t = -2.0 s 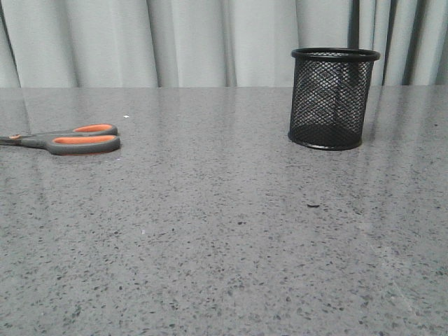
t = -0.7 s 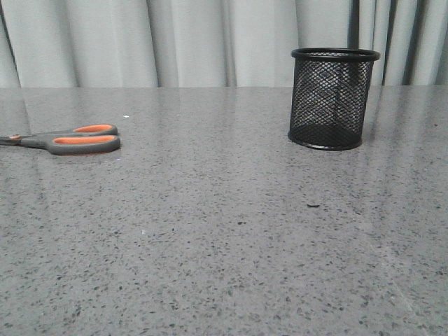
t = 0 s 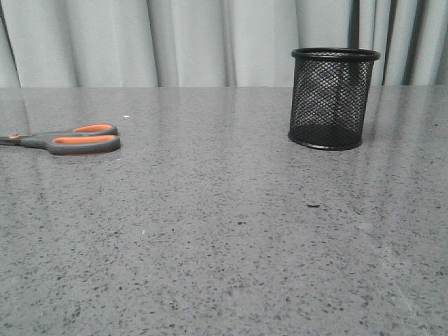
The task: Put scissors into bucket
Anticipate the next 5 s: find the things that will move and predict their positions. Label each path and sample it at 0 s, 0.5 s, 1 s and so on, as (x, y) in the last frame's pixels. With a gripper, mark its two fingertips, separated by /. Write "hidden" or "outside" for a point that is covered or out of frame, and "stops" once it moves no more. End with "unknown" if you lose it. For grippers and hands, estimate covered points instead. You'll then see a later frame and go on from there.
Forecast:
grey and orange scissors: (49, 141) (49, 141) (49, 141) (49, 141) (49, 141) (49, 141) (49, 141) (49, 141) (49, 141) (52, 137) (64, 50)
robot's left gripper: outside outside outside outside outside outside (12, 77)/(6, 86) (25, 130)/(14, 142) (32, 140)/(18, 152) (32, 142)/(27, 147) (44, 51)/(40, 56)

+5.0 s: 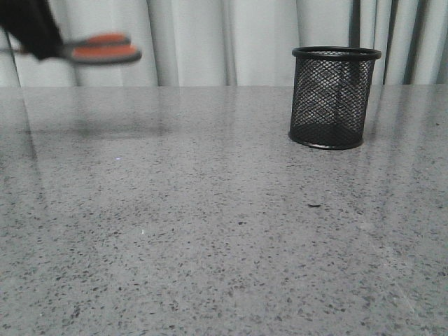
grey and orange scissors: (64, 50) hidden hidden hidden hidden hidden (346, 6) (384, 23) (374, 38) (366, 51) (368, 52)
robot's left gripper: (44, 51)/(40, 56) outside outside outside outside outside outside stops

